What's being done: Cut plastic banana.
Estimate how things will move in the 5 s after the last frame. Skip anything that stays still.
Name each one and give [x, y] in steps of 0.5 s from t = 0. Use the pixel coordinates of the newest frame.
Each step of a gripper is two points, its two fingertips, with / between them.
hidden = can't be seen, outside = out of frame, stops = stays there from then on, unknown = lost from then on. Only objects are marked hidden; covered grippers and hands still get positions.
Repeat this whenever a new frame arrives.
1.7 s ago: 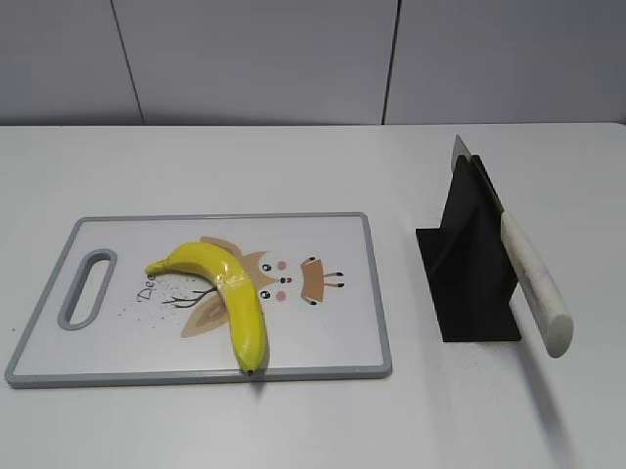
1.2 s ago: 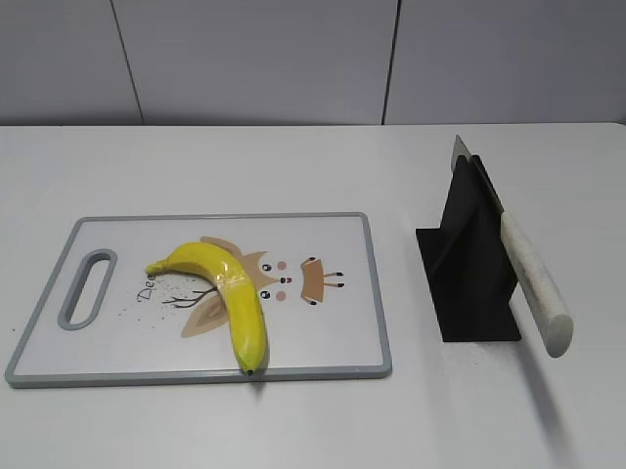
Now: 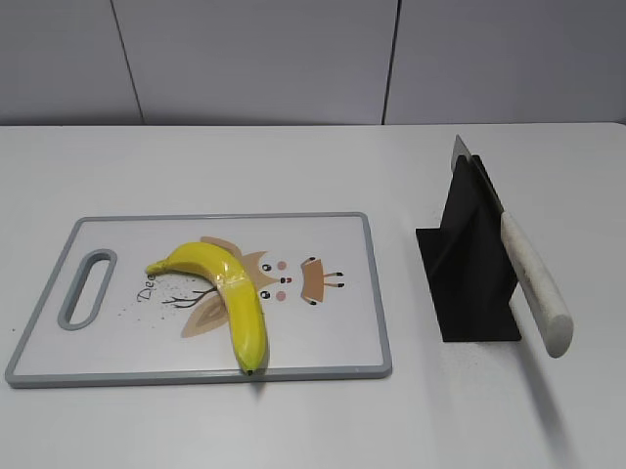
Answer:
knife with white handle: [510, 237] [510, 237] [510, 237] [510, 237] [510, 237] [510, 237] [510, 237] [514, 233] [523, 218] [548, 150] [505, 80]
robot's right gripper: outside outside outside outside [532, 292]/[611, 279] [500, 315]/[571, 304] [502, 316]/[545, 310] [515, 313]/[539, 311] [526, 275]/[552, 276] [555, 211]/[582, 212] [537, 99]/[563, 95]

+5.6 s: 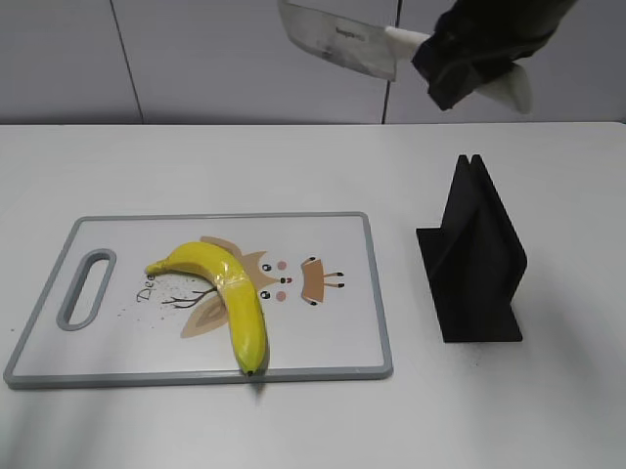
knife with white handle: [399, 57] [317, 101] [260, 153] [243, 160] [239, 165] [248, 177] [264, 210] [270, 245] [265, 217] [257, 162] [273, 147]
robot's left gripper: outside outside/[26, 27] [76, 37]/[83, 78] [120, 118]/[112, 161] [114, 177]/[107, 201] [126, 201]/[126, 201] [156, 226]/[156, 226] [170, 281]/[170, 281] [163, 255]/[163, 255] [125, 169]/[125, 169] [143, 128]/[144, 187]
robot's right gripper: [438, 99]/[455, 88] [380, 129]/[387, 116] [342, 164]/[342, 150] [343, 174]/[340, 161] [341, 173]/[337, 160] [350, 177]/[347, 164] [364, 222]/[362, 210] [366, 273]/[364, 260] [369, 247]/[368, 233] [376, 169]/[375, 152] [374, 170]/[373, 155]

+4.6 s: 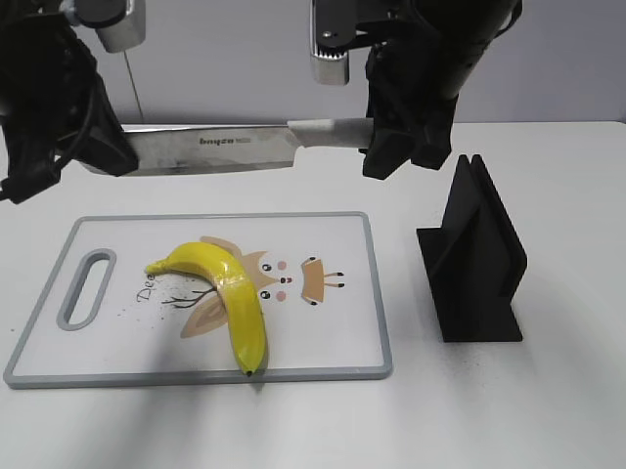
knife with white handle: [254, 146] [281, 147] [317, 146] [363, 149] [444, 145] [530, 141] [527, 185] [523, 227] [511, 236] stops
robot's left gripper: [126, 170]/[126, 170] [145, 109]/[154, 171] outside/[51, 92] outside outside outside stops
robot's right gripper: [374, 170]/[373, 153] [373, 168]/[373, 153] [373, 166]/[380, 154] [382, 170]/[398, 165] [449, 158]/[471, 158] [533, 184]/[559, 185] [533, 224]/[558, 225] [532, 271]/[556, 272] [490, 259]/[564, 264] [594, 248]/outside outside

